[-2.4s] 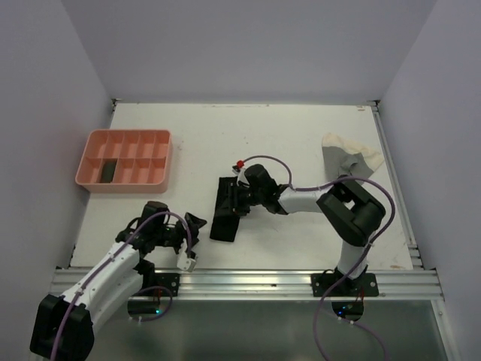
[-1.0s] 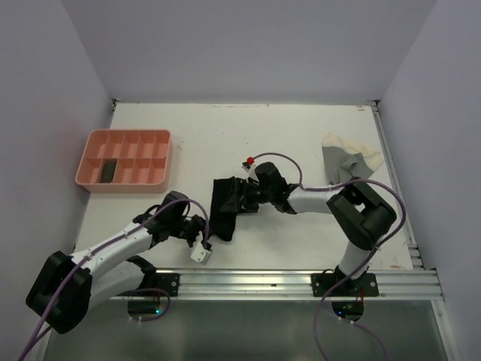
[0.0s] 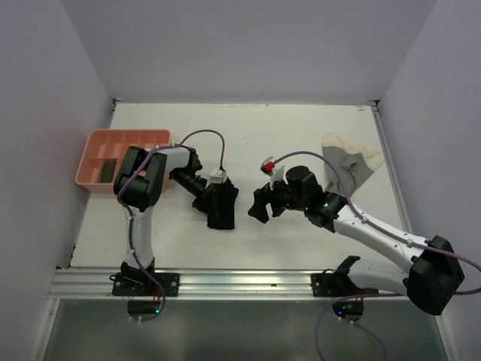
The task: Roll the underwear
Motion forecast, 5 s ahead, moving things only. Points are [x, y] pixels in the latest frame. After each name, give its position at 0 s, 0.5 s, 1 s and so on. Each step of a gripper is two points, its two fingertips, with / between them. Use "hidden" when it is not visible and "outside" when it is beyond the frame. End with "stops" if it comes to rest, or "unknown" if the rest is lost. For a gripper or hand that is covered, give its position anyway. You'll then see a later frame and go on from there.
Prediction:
black underwear: [222, 206] [222, 205] [222, 206] [225, 211] [225, 211] [224, 212] [223, 216] [224, 213] [225, 211] stops
robot's left gripper: [220, 216]/[220, 217] [222, 216]/[221, 216] [222, 219]/[221, 219] [224, 230]/[223, 230] [224, 230]/[223, 230] [223, 225]/[222, 226] [211, 158]/[212, 163] [188, 174]/[188, 183] [203, 222]/[199, 233] [217, 216]/[212, 228] [218, 222]/[217, 224]
robot's right gripper: [249, 212]/[262, 199] [234, 229]/[239, 212] [225, 241]/[226, 222] [226, 243]/[226, 225] [222, 245]/[221, 231] [219, 239]/[219, 234] [219, 238]/[220, 234] [217, 226]/[218, 224] [219, 223]/[219, 223] stops

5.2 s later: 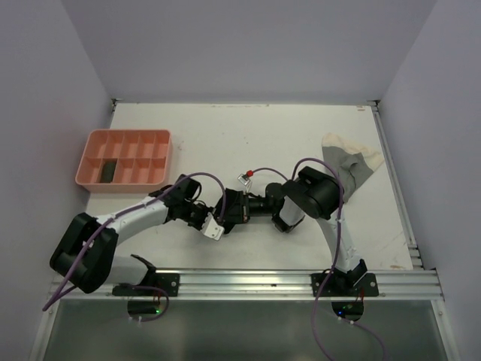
black underwear: [228, 211] [234, 212] [235, 214] [238, 215] [238, 215] [236, 215] [227, 213] [219, 211] [214, 209] stops
robot's left gripper: [217, 223]/[216, 224] [219, 225]/[218, 226] [231, 229]/[231, 229] [234, 228]/[234, 228] [234, 227]/[234, 228] [233, 228]/[234, 228] [220, 202]/[227, 209] [173, 121]/[187, 137] [190, 205]/[188, 227] [204, 212]/[198, 231] [208, 209]/[204, 222]
robot's right gripper: [219, 221]/[220, 221] [234, 192]/[240, 192] [257, 185]/[267, 179] [250, 228]/[258, 215] [239, 237]/[242, 217] [237, 234]/[238, 222] [226, 224]/[227, 221] [220, 223]/[221, 219] [211, 218]/[212, 215] stops

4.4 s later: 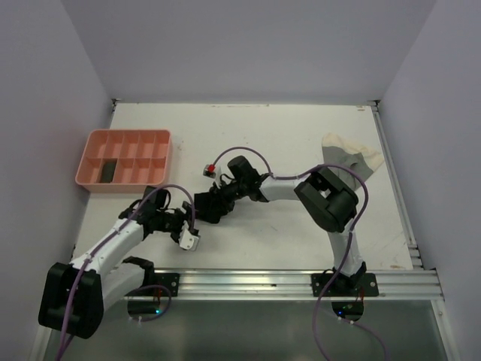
robot's left gripper: [203, 213]/[197, 233] [208, 206]/[204, 222] [210, 212]/[208, 216] [213, 212]/[211, 216] [215, 221]/[214, 224] [212, 229]/[211, 230] [209, 227]/[209, 229] [194, 166]/[194, 173] [190, 205]/[188, 221] [202, 209]/[198, 226] [209, 209]/[204, 223]
robot's right gripper: [209, 218]/[210, 216] [209, 218]/[210, 216] [213, 219]/[218, 211] [244, 204]/[253, 196] [228, 227]/[234, 211] [219, 234]/[221, 214] [215, 228]/[215, 227] [211, 219]/[212, 215] [209, 220]/[209, 217] stops

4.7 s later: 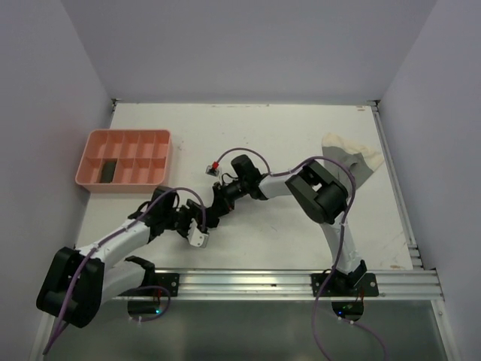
black underwear: [207, 215] [211, 211] [213, 210] [210, 205] [197, 171] [139, 154] [124, 166] [125, 171] [127, 168] [129, 163] [129, 164]
robot's left gripper: [206, 209]/[201, 226] [210, 210]/[206, 220] [213, 212]/[208, 221] [216, 209]/[215, 217] [196, 168]/[202, 173] [127, 140]/[138, 143] [106, 151]/[116, 154] [112, 159]/[121, 163] [123, 162]/[132, 166] [125, 162]/[134, 164] [128, 167]/[137, 168]
robot's right gripper: [209, 220]/[209, 219] [212, 219]/[213, 218] [231, 201]/[237, 200] [253, 178]/[263, 177] [263, 180]/[275, 178] [263, 181]/[281, 178] stops

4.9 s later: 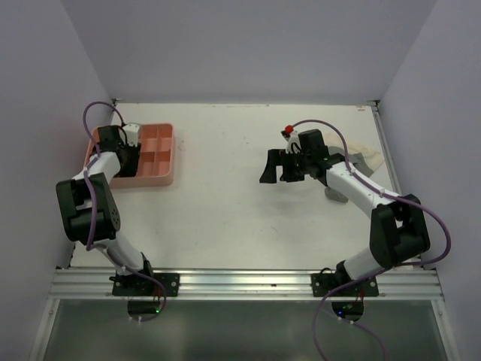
robot's left gripper: [128, 166]/[137, 167] [130, 169]/[138, 170] [128, 167]/[140, 169] [128, 164]/[142, 167] [127, 161]/[143, 163] [136, 167]/[141, 168] [131, 164]/[146, 167] [126, 146]/[146, 151] [162, 122]/[182, 141] [202, 163]/[212, 177] [189, 147]/[201, 156]
robot's right gripper: [261, 180]/[280, 179] [261, 180]/[280, 179] [258, 179]/[276, 178] [257, 181]/[275, 180] [257, 181]/[274, 179] [257, 181]/[274, 180] [257, 181]/[274, 180] [259, 182]/[277, 180] [284, 173]/[308, 172] [301, 174]/[324, 173] [306, 171]/[327, 171]

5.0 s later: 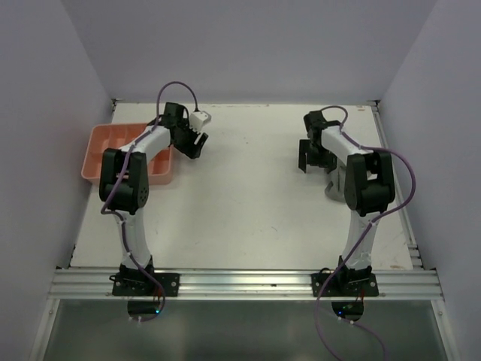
grey underwear with cream waistband: [349, 165] [349, 165] [321, 175] [273, 184] [253, 187] [253, 187] [254, 187] [254, 184] [256, 175] [257, 166] [254, 170]
robot's left gripper: [187, 147]/[199, 156] [186, 149]/[199, 158] [191, 140]/[205, 150] [202, 154]/[212, 163] [206, 153]/[216, 159] [225, 155]/[231, 158] [227, 158]/[228, 158] [223, 158]/[227, 160] [222, 157]/[227, 159] [223, 158]/[226, 160] [210, 144]/[216, 149]
robot's right gripper: [307, 171]/[328, 172] [314, 149]/[335, 150] [307, 174]/[307, 174] [243, 174]/[254, 175] [264, 162]/[274, 165] [277, 171]/[289, 175] [280, 166]/[289, 169] [263, 147]/[271, 151] [265, 166]/[271, 168] [265, 152]/[265, 152] [250, 145]/[250, 145]

